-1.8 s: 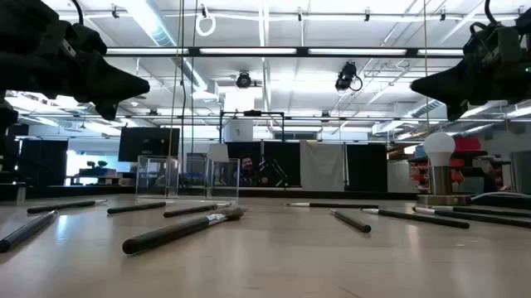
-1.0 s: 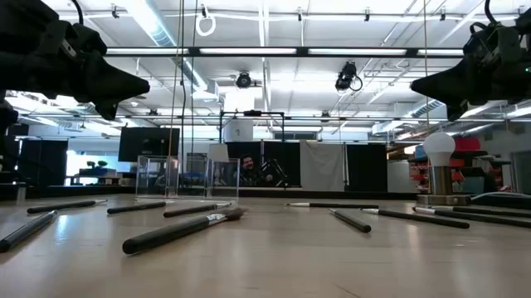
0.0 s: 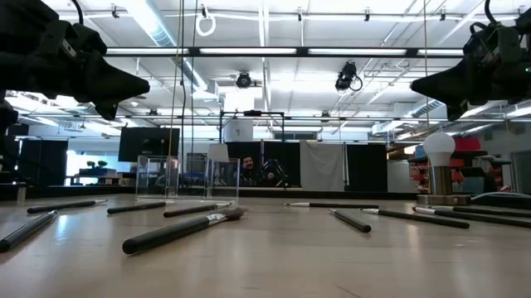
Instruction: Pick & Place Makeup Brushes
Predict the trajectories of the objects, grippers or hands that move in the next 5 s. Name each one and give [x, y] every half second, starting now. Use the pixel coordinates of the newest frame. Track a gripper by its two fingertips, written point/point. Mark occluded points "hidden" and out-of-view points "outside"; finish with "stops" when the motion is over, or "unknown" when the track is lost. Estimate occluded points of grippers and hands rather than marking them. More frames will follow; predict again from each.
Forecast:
thin black makeup brush: [332, 205] [332, 205] [332, 205] [332, 205] [332, 205] [332, 205] [328, 199] [308, 156] [259, 52] [250, 36] [246, 29]
robot's left gripper: [149, 89]/[148, 86] [149, 89]/[148, 86] [149, 89]/[148, 86] [150, 90]/[149, 87] [150, 90]/[149, 87] [150, 90]/[149, 87] [150, 90]/[148, 87] [149, 63]/[146, 60] [172, 79]/[168, 74] [227, 52]/[218, 35] [244, 14]/outside
robot's right gripper: [413, 85]/[412, 87] [415, 60]/[414, 62] [397, 58]/[396, 61] [353, 116]/[353, 119] [335, 181]/[336, 181] [335, 214]/[335, 212] [337, 216]/[337, 216] [303, 150]/[303, 150] [259, 49]/[259, 49] [249, 27]/[249, 27] [250, 26]/[250, 27]

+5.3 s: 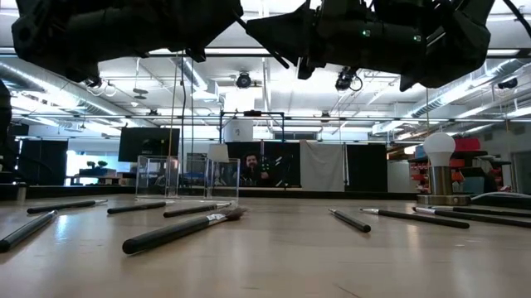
thin black makeup brush: [246, 28] [241, 38] [203, 65] [190, 103] [199, 134] [200, 147] [197, 156] [193, 164] [186, 171] stops
clear acrylic brush holder: [187, 178] [187, 178] [187, 178] [187, 178] [187, 178] [183, 178] [178, 177] stops
robot's left gripper: [242, 9]/[239, 2] [241, 18]/[241, 17] [210, 67]/[211, 66] [190, 103]/[191, 102] [207, 134]/[208, 134] [208, 153]/[210, 152] [206, 154]/[208, 153] [204, 127]/[209, 123] [202, 96]/[202, 91] [240, 94]/[239, 91] [256, 117]/[257, 114]
robot's right gripper: [250, 25]/[250, 25] [249, 50]/[250, 53] [277, 88]/[281, 91] [272, 95]/[276, 97] [271, 93]/[275, 96] [271, 93]/[275, 96] [271, 93]/[275, 96] [271, 93]/[275, 96] [291, 95]/[294, 98] [372, 91]/[372, 100] [394, 176]/[399, 179]

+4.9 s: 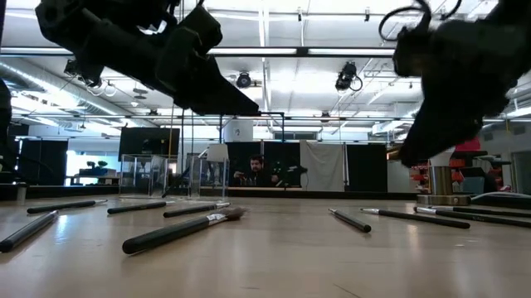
thin black makeup brush: [415, 218] [415, 218] [413, 218] hidden hidden hidden hidden hidden hidden hidden [157, 90]
robot's left gripper: [257, 114]/[257, 111] [252, 112]/[251, 108] [251, 111]/[250, 107] [251, 111]/[250, 107] [252, 111]/[250, 107] [272, 21]/[259, 1] outside outside outside [206, 50]/[206, 49] [165, 86]/[166, 86]
robot's right gripper: [397, 158]/[401, 165] [387, 212]/[397, 209] [394, 230]/[398, 229] [391, 220]/[392, 220] [363, 143]/[363, 143] outside outside outside outside [320, 21]/[325, 31] [312, 49]/[318, 56]

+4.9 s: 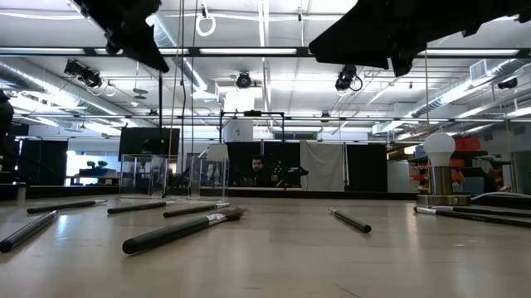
thin black makeup brush: [160, 83] [147, 121] [139, 150] [146, 163] [149, 171] stops
robot's left gripper: [168, 73]/[169, 73] [153, 119]/[154, 118] [150, 133]/[152, 132] [159, 124]/[166, 121] [163, 71]/[165, 60] outside outside outside outside outside outside
robot's right gripper: [312, 48]/[318, 56] [311, 47]/[316, 54] [310, 46]/[315, 54] [309, 59]/[314, 65] [288, 105]/[294, 105] [269, 97]/[272, 99] [267, 92]/[269, 94] stops

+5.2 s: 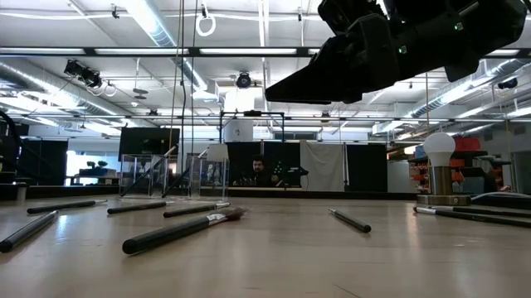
fluffy round-headed makeup brush: hidden hidden hidden hidden hidden hidden hidden [81, 134] [212, 130] [250, 90] [234, 117]
robot's left gripper: outside outside outside outside outside outside outside [72, 140]/[76, 137] [215, 134]/[217, 134] [253, 95]/[255, 94] [225, 133]/[228, 133]
robot's right gripper: [269, 94]/[268, 95] [269, 95]/[269, 96] [269, 95]/[269, 96] [269, 95]/[269, 96] [269, 95]/[269, 96] [269, 95]/[269, 96] [270, 95]/[269, 97] [284, 118]/[282, 118] [303, 116]/[303, 118] [304, 121]/[307, 127] [300, 112]/[302, 119]

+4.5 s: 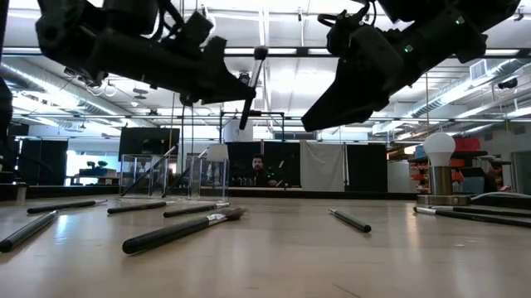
fluffy round-headed makeup brush: [252, 87] [232, 120] [217, 147] [217, 157] [217, 168] stops
robot's left gripper: [252, 95]/[254, 94] [224, 133]/[227, 134] [218, 150]/[222, 150] [216, 159]/[220, 158] [218, 160]/[223, 159] [231, 128]/[235, 124] [249, 68]/[250, 63] [248, 114]/[251, 111] [259, 114]/[262, 110] [260, 112]/[263, 108] [273, 77]/[274, 71]
robot's right gripper: [303, 120]/[306, 126] [300, 112]/[302, 119] [302, 110]/[303, 118] [301, 110]/[302, 117] [301, 110]/[302, 117] [320, 90]/[319, 99] [501, 101]/[488, 114] outside outside outside outside

